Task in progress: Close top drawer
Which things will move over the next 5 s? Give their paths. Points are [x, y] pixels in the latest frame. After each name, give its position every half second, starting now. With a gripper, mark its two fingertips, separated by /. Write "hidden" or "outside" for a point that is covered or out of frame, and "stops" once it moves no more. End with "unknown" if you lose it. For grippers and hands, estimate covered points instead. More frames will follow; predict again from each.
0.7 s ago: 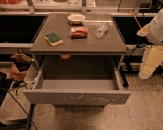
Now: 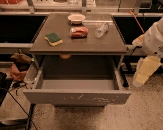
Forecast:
grey drawer with scratched front: [77, 79] [77, 79] [77, 79] [77, 79] [77, 79] [77, 79] [77, 79] [77, 79] [78, 76] [78, 74] [78, 72]
robot gripper with yellow fingers: [133, 43]/[137, 85] [126, 53]/[128, 94] [121, 62]/[123, 103] [110, 77]/[113, 116] [101, 86]/[104, 123] [97, 90]/[100, 127] [100, 95]/[103, 129] [93, 98]/[96, 129] [88, 94]/[90, 126] [86, 90]/[86, 122] [86, 87]/[86, 119]

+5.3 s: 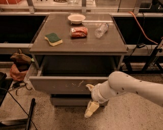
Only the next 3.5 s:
grey drawer with scratched front: [78, 71] [78, 68] [78, 67] [78, 65] [78, 63] stops
robot gripper with yellow fingers: [86, 85]/[87, 117] [87, 81]/[87, 111] [87, 76]/[87, 105] [86, 72]/[86, 98] [85, 67]/[85, 92] [100, 63]/[95, 90] [115, 58]/[104, 89] [125, 55]/[111, 87]

